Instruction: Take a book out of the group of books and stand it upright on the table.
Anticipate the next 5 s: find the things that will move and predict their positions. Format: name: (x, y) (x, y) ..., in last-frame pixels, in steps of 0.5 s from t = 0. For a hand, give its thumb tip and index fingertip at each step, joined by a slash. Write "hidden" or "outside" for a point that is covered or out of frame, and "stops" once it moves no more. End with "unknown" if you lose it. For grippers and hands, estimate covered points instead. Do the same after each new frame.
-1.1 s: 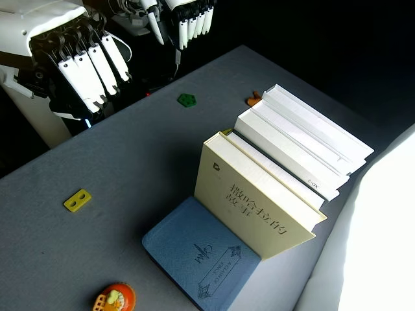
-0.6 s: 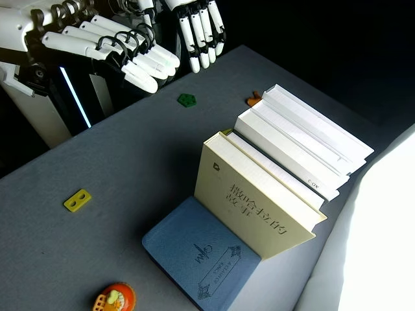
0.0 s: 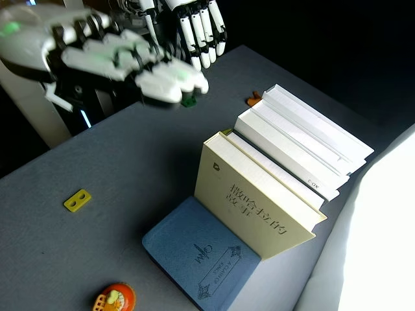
black hardcover book: (261, 187) (261, 187) (261, 187) (261, 187) (259, 184) (244, 168) (219, 149) (205, 141) (208, 148) (214, 160) (213, 161)
left robot hand: (133, 97)/(206, 86) (174, 115)/(239, 121) (203, 111)/(254, 130) (206, 113)/(250, 140) (200, 111)/(244, 135) (174, 97)/(211, 120) (144, 84)/(179, 109) (136, 85)/(162, 115) (141, 106)/(162, 132) (138, 114)/(157, 137) (132, 89)/(158, 108)

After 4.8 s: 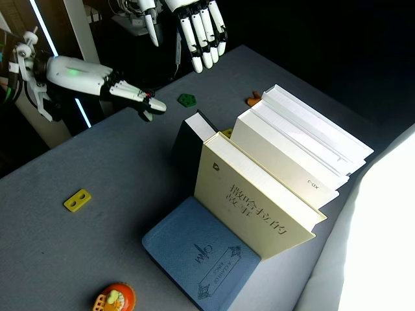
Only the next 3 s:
black hardcover book: (213, 161) (213, 161) (213, 161) (213, 161) (206, 166) stops
left robot hand: (128, 100)/(150, 121) (137, 73)/(169, 89) (149, 80)/(191, 89) (154, 104)/(195, 122) (140, 94)/(185, 110) (119, 92)/(164, 93) (93, 96)/(136, 72)
right robot hand: (158, 46)/(199, 73) (158, 46)/(199, 73) (157, 46)/(191, 71) (156, 46)/(187, 68) (156, 46)/(188, 68) (157, 46)/(186, 62) (160, 45)/(183, 52)

